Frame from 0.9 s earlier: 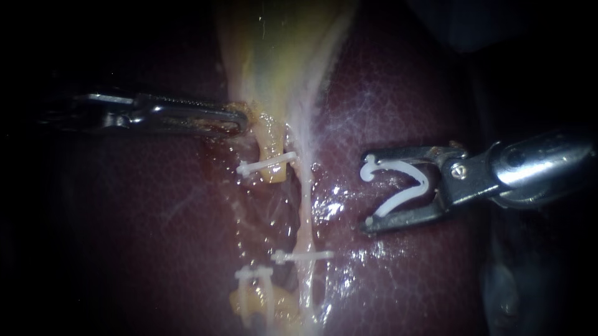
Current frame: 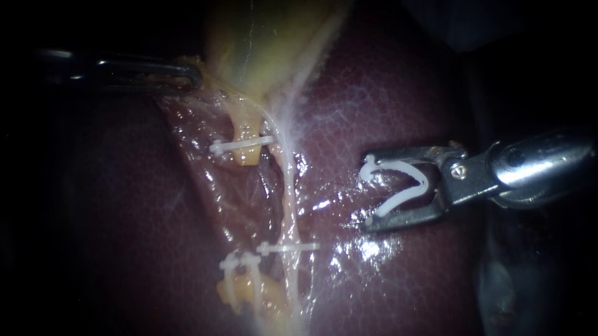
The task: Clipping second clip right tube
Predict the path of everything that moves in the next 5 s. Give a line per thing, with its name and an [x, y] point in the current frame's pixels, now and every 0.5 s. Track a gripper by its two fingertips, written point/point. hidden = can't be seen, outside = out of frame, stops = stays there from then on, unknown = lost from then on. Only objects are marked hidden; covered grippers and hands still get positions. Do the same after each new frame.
white surgical clip: [396, 186] [385, 191] [347, 212] [335, 214] [322, 217] [293, 224] [286, 240] [280, 241] [276, 238] [274, 237] [272, 237]
thin pale pink tube: [290, 217] [291, 218] [291, 219] [290, 220] [289, 220] [288, 221] [282, 225] [277, 227] [276, 228] stops
right gripper: [365, 159]/[361, 228] [354, 166]/[352, 232] [319, 194]/[311, 245] [308, 199]/[299, 245] [298, 204]/[286, 245] [271, 217]/[261, 253] [258, 235]/[257, 274] [249, 237]/[249, 272] [242, 238]/[242, 265] [234, 237]/[236, 258] [229, 237]/[232, 254]

